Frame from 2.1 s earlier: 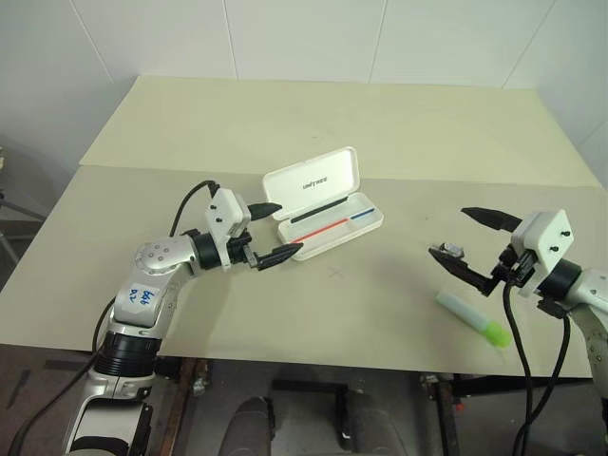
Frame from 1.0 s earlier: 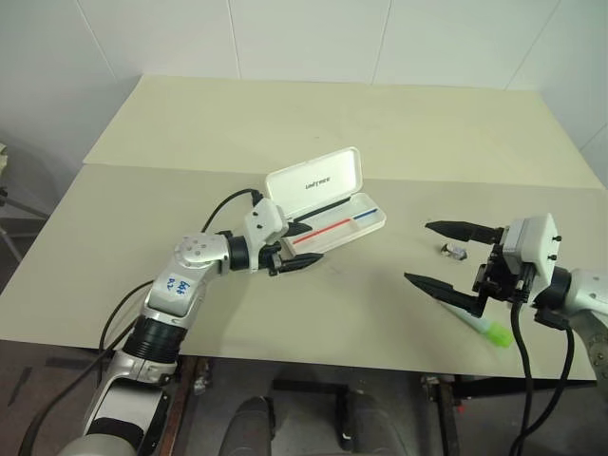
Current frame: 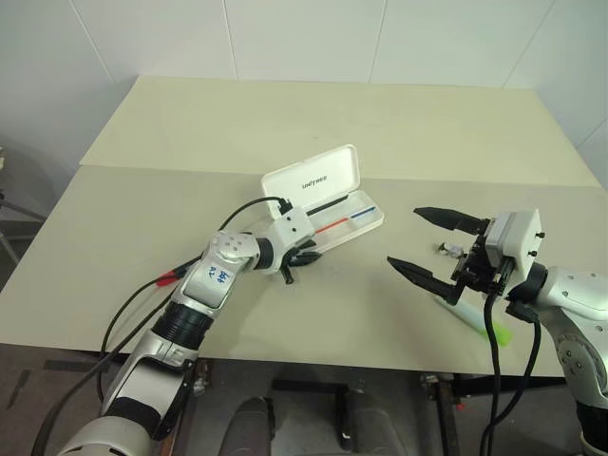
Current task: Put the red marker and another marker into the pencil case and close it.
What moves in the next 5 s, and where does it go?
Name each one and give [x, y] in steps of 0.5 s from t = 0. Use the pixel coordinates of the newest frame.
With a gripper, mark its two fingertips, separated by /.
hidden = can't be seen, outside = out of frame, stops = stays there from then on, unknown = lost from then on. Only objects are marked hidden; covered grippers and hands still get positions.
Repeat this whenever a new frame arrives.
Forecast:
white pencil case: [323, 202] [325, 223] [327, 251] [337, 249] [334, 249] stops
red and black marker: [191, 266] [191, 266] [191, 266] [191, 266] [191, 266] hidden [191, 266] [192, 265] [195, 262] [198, 265] [235, 270]
left gripper: [316, 243]/[322, 254] [309, 266]/[312, 273] [297, 293]/[299, 299] [310, 289]/[311, 300] [309, 278]/[309, 309] [256, 254]/[265, 294] [175, 229]/[197, 266] [187, 251]/[207, 278] [198, 252]/[211, 270] [205, 260]/[211, 268] [242, 264]/[246, 275]
right gripper: [413, 210]/[387, 257] [419, 215]/[392, 262] [427, 224]/[401, 272] [425, 220]/[399, 267] [417, 221]/[392, 268] [399, 225]/[378, 273] [372, 237]/[361, 293] [373, 224]/[359, 280] [377, 218]/[361, 272] [378, 218]/[362, 271] [382, 221]/[364, 273]

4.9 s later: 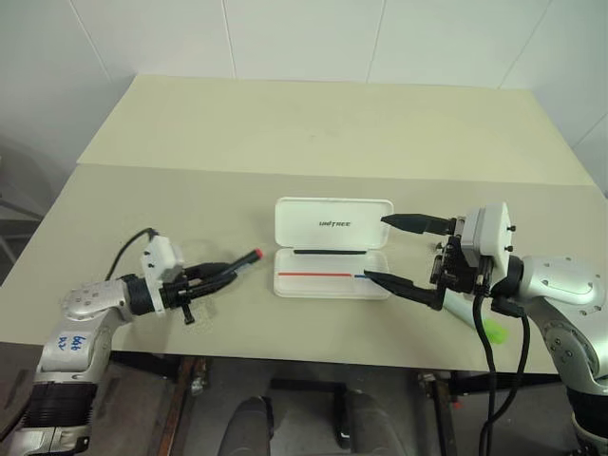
white pencil case: [333, 248] [333, 248] [333, 248] [333, 248] [333, 248] [333, 248] [330, 246] [330, 246] [330, 246] [321, 246] [319, 246]
red and black marker: [226, 271] [273, 268] [313, 259] [321, 261] [323, 265] [323, 266] [319, 264] [319, 264] [319, 264] [311, 263] [310, 263]
green highlighter: [469, 314] [469, 314] [469, 314] [469, 314] [469, 314] [469, 314] [465, 308] [465, 308] [465, 307] [433, 270] [349, 273]
small wrapped eraser: [447, 249] [447, 249] [447, 249] [447, 249] [447, 249] hidden [443, 245] [443, 245] [443, 245] [433, 241] [434, 241]
left gripper: [233, 265]/[237, 275] [279, 262]/[280, 275] [315, 254]/[317, 267] [326, 255]/[327, 267] [331, 247]/[331, 275] [329, 239]/[331, 282] [296, 244]/[295, 296] [299, 247]/[296, 300] [299, 244]/[296, 297] [270, 240]/[270, 290] [259, 252]/[260, 302]
right gripper: [380, 219]/[363, 272] [390, 225]/[371, 276] [398, 226]/[374, 277] [406, 226]/[379, 276] [406, 226]/[379, 276] [417, 234]/[390, 279] [472, 276]/[447, 310] [475, 287]/[455, 319] [473, 303]/[461, 316] [439, 265]/[430, 282] [356, 264]/[351, 285]

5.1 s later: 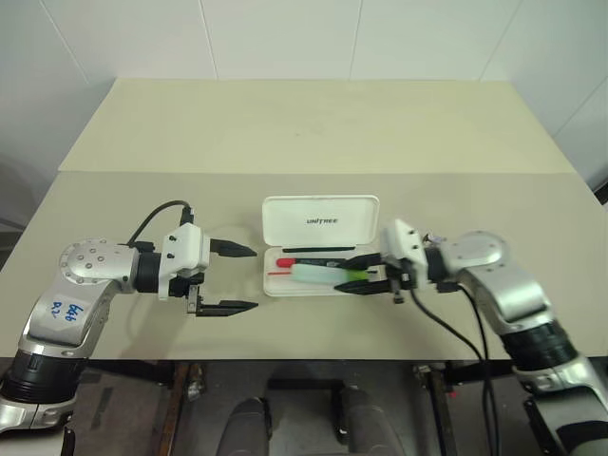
green highlighter: [330, 276] [304, 280] stops
left gripper: [257, 255]/[258, 305] [257, 259]/[259, 309] [255, 257]/[258, 308] [257, 255]/[260, 306] [261, 255]/[263, 306] [261, 253]/[263, 304] [264, 254]/[265, 305] [265, 255]/[267, 305] [266, 254]/[268, 303] [270, 253]/[272, 303] [278, 250]/[280, 301]
right gripper: [337, 265]/[333, 288] [308, 269]/[305, 290] [304, 270]/[303, 293] [300, 269]/[301, 288] [294, 268]/[295, 273] [299, 270]/[300, 274] [301, 279]/[302, 282] [299, 285]/[300, 289] [310, 282]/[311, 293] [379, 244]/[378, 282] [423, 227]/[411, 256]

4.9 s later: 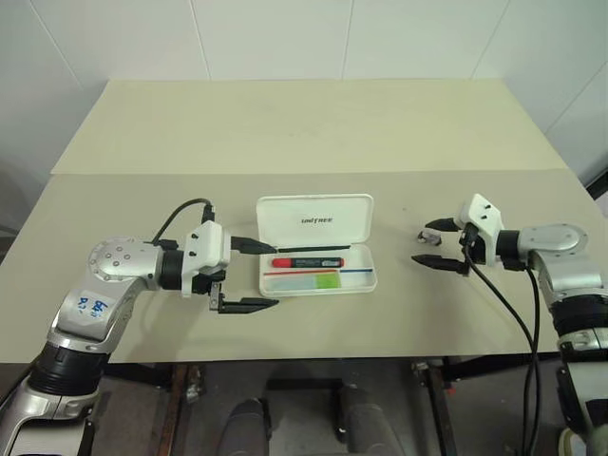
white pencil case: [313, 245] [313, 245] [313, 245] [313, 245] [313, 245] [313, 245] [319, 246] [319, 246] [323, 246] [321, 247] [323, 269]
small wrapped eraser: [429, 238] [425, 241] [404, 244] [358, 277] [351, 273] [351, 277] [357, 278] stops
left gripper: [277, 251]/[279, 301] [279, 249]/[281, 299] [279, 249]/[281, 299] [278, 252]/[280, 303] [278, 252]/[280, 303] [278, 252]/[280, 303] [265, 249]/[271, 289] [251, 253]/[251, 256] [225, 222]/[226, 226] [271, 214]/[273, 218] [284, 232]/[285, 236]
right gripper: [424, 225]/[410, 257] [422, 237]/[414, 252] [399, 240]/[396, 249] [354, 271]/[353, 284] [351, 265]/[349, 277] [346, 255]/[349, 296] [373, 237]/[371, 286] [394, 235]/[387, 285] [390, 230]/[382, 280] [388, 226]/[376, 277] [387, 227]/[374, 277]

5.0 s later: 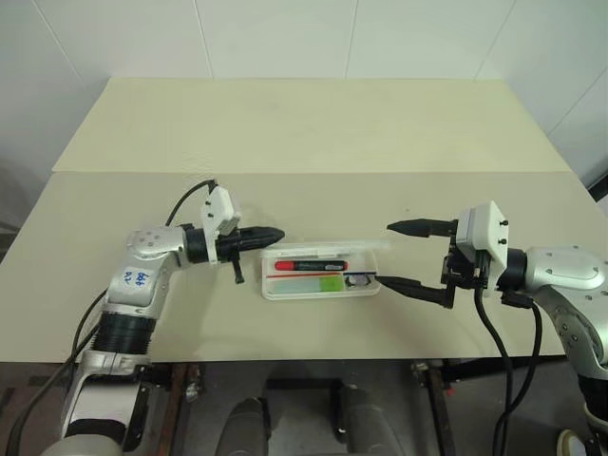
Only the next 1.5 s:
left gripper: [284, 232]/[285, 236] [287, 251]/[288, 255] [294, 266]/[294, 270] [297, 271]/[298, 275]

